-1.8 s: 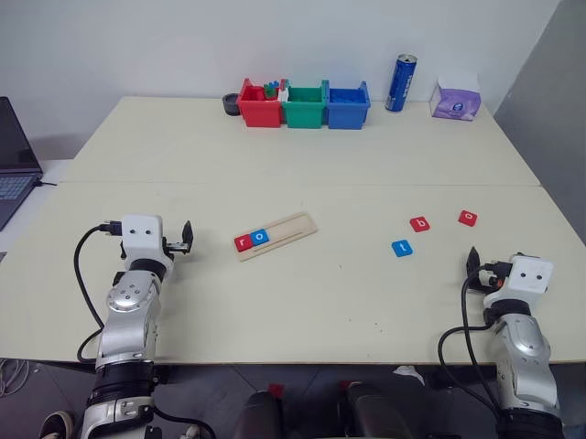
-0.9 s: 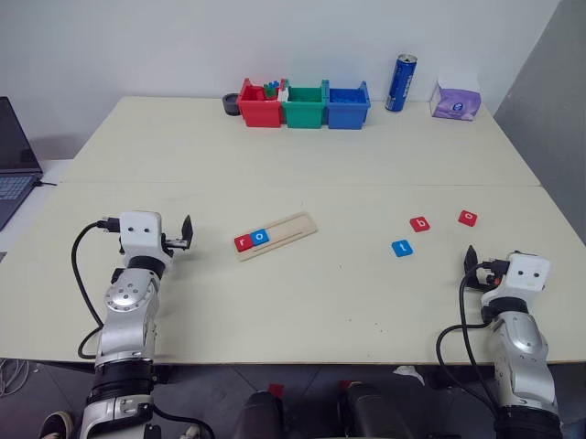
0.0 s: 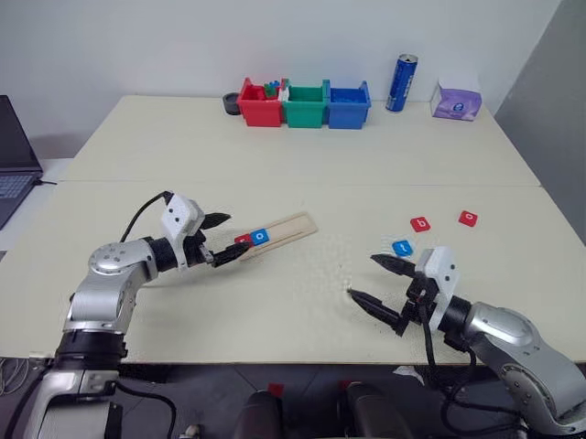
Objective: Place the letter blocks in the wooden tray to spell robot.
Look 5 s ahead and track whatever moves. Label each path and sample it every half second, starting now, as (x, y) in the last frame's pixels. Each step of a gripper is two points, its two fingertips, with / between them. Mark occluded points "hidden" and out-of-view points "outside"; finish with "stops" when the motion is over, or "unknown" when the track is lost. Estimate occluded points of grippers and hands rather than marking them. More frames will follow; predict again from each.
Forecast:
wooden tray: (275, 236) (275, 236) (275, 236) (287, 250) (300, 265) (315, 279) (330, 286) stops
red letter r block: (243, 242) (243, 242) (243, 242) (254, 253) (266, 265) (279, 275) (293, 280) stops
blue letter o block: (259, 237) (259, 237) (259, 237) (271, 250) (283, 262) (297, 275) (311, 281) stops
left gripper: (250, 244)/(231, 216) (254, 252)/(235, 225) (255, 259)/(239, 231) (264, 271)/(254, 242) (273, 283)/(268, 252) (284, 295)/(285, 262) (298, 302)/(301, 268) (300, 297)/(300, 260) (304, 279)/(301, 240) (319, 268)/(312, 229) (331, 261)/(320, 221)
right gripper: (347, 290)/(371, 257) (340, 297)/(362, 262) (335, 302)/(357, 265) (349, 309)/(370, 271) (363, 316)/(382, 277) (374, 323)/(393, 283) (376, 323)/(396, 284) (388, 285)/(414, 256) (407, 226)/(442, 214) (410, 226)/(438, 217) (413, 226)/(434, 221)

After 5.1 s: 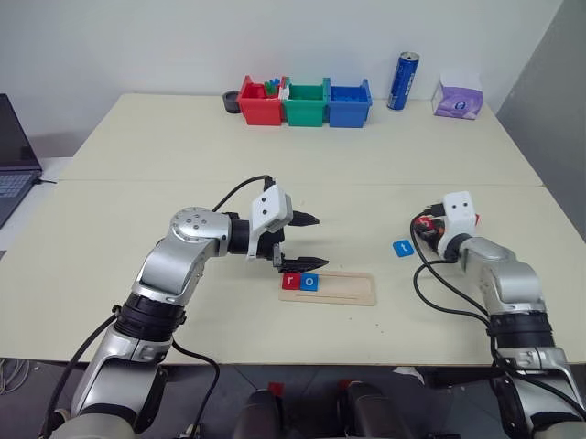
red letter b block: (423, 224) (435, 249) (419, 277) (409, 295) (410, 295) (410, 295) (381, 274) (337, 273) (329, 281) stops
left gripper: (330, 262)/(320, 222) (329, 287)/(325, 244) (332, 297)/(331, 252) (333, 303)/(335, 257) (333, 304)/(333, 259) (328, 303)/(328, 258) (293, 289)/(291, 248) (284, 291)/(282, 249) (290, 294)/(290, 252) stops
right gripper: (415, 227)/(433, 222) (427, 253)/(446, 249) (408, 279)/(430, 277) (392, 276)/(431, 272) (401, 307)/(421, 278) (402, 309)/(411, 280) (377, 285)/(381, 263) (332, 284)/(336, 263) (325, 291)/(327, 271) (322, 293)/(326, 270) (322, 296)/(327, 264)

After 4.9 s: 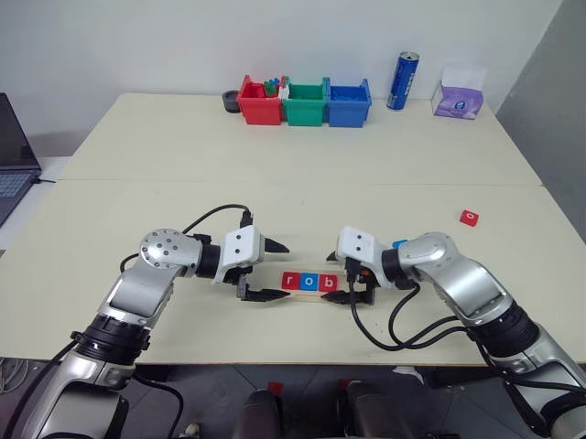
red letter o block: (468, 218) (468, 218) (468, 218) (468, 218) hidden hidden (468, 218) (468, 218) (440, 250) (417, 282) (409, 290)
left gripper: (290, 294)/(290, 252) (291, 296)/(291, 254) (291, 296)/(290, 254) (291, 296)/(290, 254) (307, 287)/(304, 244) (333, 276)/(327, 232) (347, 265)/(339, 223) (350, 256)/(341, 215) (341, 259)/(331, 221) (334, 268)/(327, 230) (335, 271)/(330, 232)
right gripper: (320, 296)/(326, 259) (330, 294)/(332, 284) (328, 294)/(330, 288) (326, 290)/(329, 285) (367, 256)/(388, 243) (420, 222)/(462, 215) (445, 211)/(489, 218) (455, 214)/(484, 222) (430, 250)/(451, 252) (407, 282)/(428, 284) (397, 289)/(421, 291)

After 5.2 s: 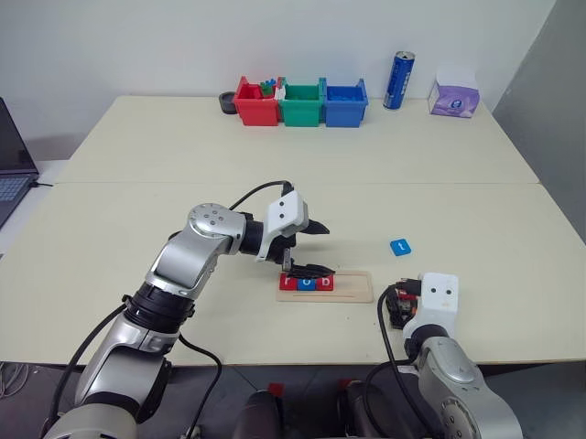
red letter o block: (407, 290) (407, 290) (407, 290) (407, 289) (384, 287) (349, 282) (344, 282) stops
left gripper: (335, 272)/(330, 232) (334, 275)/(329, 235) (336, 279)/(331, 238) (331, 280)/(328, 239) (315, 285)/(313, 244) (294, 292)/(295, 252) (292, 296)/(292, 255) stops
right gripper: (393, 289)/(418, 291) (386, 259)/(425, 241) (400, 309)/(414, 274) (401, 301)/(408, 279) (380, 297)/(385, 277) (345, 293)/(348, 273) (340, 292)/(343, 272) (343, 294)/(345, 273) (341, 292)/(342, 267) (341, 289)/(342, 256) (345, 294)/(351, 254)

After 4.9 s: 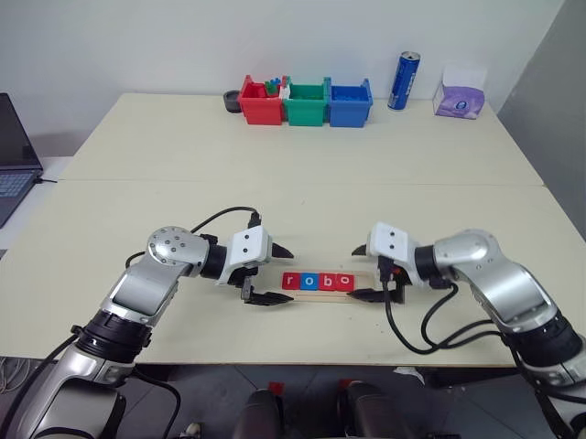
blue letter t block: hidden (401, 248) (401, 248) (401, 248) (401, 248) (401, 248) (401, 248) (411, 270) (405, 288) (406, 293) (399, 289)
left gripper: (295, 298)/(295, 257) (295, 298)/(296, 257) (295, 298)/(296, 256) (298, 297)/(298, 256) (307, 291)/(304, 250) (312, 288)/(308, 246) (312, 285)/(309, 244) (311, 287)/(308, 245) (315, 289)/(314, 248) stops
right gripper: (346, 294)/(351, 253) (342, 294)/(352, 256) (341, 289)/(352, 251) (363, 277)/(383, 244) (394, 278)/(426, 266) (397, 260)/(432, 257) (388, 248)/(415, 246) (399, 272)/(422, 269) (393, 289)/(416, 289) (371, 272)/(404, 256) (377, 292)/(398, 262)

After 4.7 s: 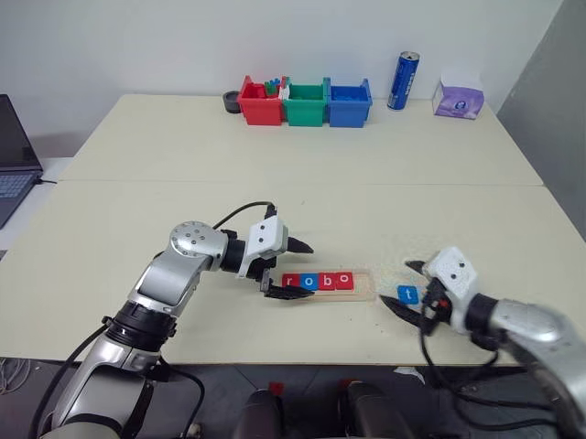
blue letter t block: (407, 294) (394, 286) (381, 278) (364, 277) (361, 279) stops
left gripper: (314, 293)/(314, 252) (311, 292)/(311, 252) (308, 292)/(307, 251) (306, 293)/(305, 252) (305, 293)/(304, 252) (306, 293)/(304, 252) (306, 293)/(304, 252) (306, 293)/(305, 252) (303, 292)/(301, 252) (295, 290)/(290, 249) (291, 290)/(286, 250)
right gripper: (379, 295)/(405, 262) (376, 290)/(393, 262) (373, 286)/(381, 262) (361, 287)/(364, 267) (359, 288)/(360, 268) (358, 289)/(358, 269) (362, 289)/(361, 270) (362, 288)/(361, 258) (365, 286)/(365, 256) (374, 281)/(376, 273) (369, 280)/(372, 276)

